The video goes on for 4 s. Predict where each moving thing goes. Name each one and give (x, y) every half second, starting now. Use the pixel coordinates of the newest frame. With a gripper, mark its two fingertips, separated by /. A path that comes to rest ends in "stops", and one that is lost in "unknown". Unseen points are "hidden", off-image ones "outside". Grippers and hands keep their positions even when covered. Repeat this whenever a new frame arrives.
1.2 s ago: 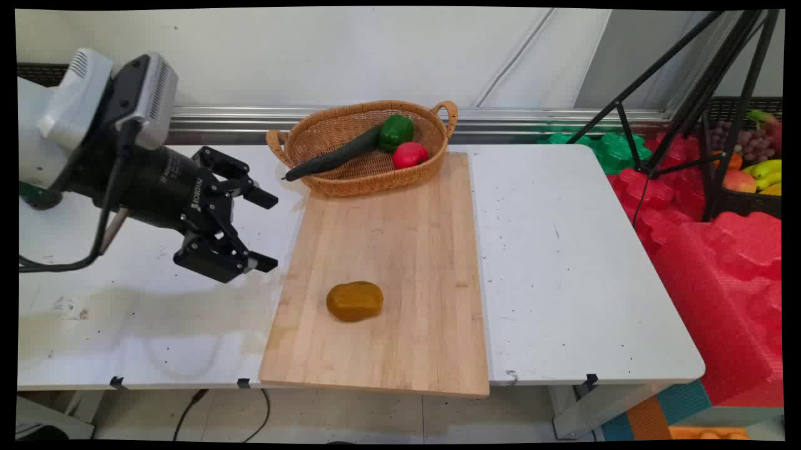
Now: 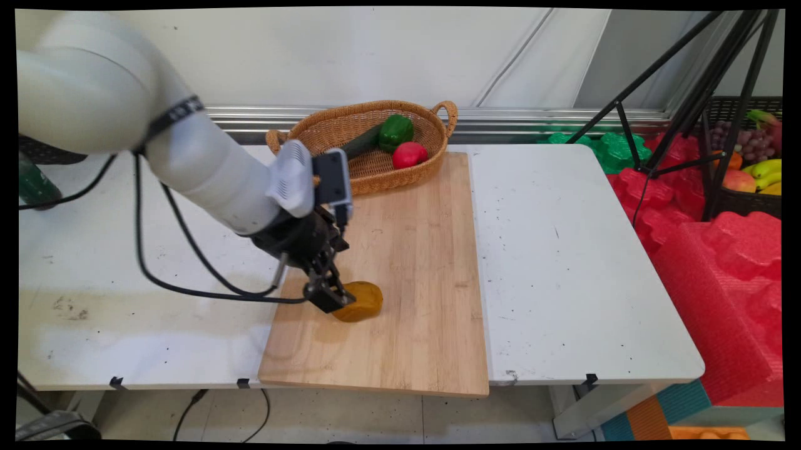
brown potato: (354, 301) (354, 301) (354, 301) (365, 279) (383, 226) (395, 141) (387, 115) (382, 123) (375, 143)
black robot gripper: (352, 300)/(347, 246) (362, 312)/(354, 263) (370, 322)/(361, 280) (382, 294)/(372, 266) (405, 238)/(392, 213) (417, 149)/(401, 130) (408, 121)/(392, 105) (402, 128)/(386, 113) (395, 150)/(379, 132)

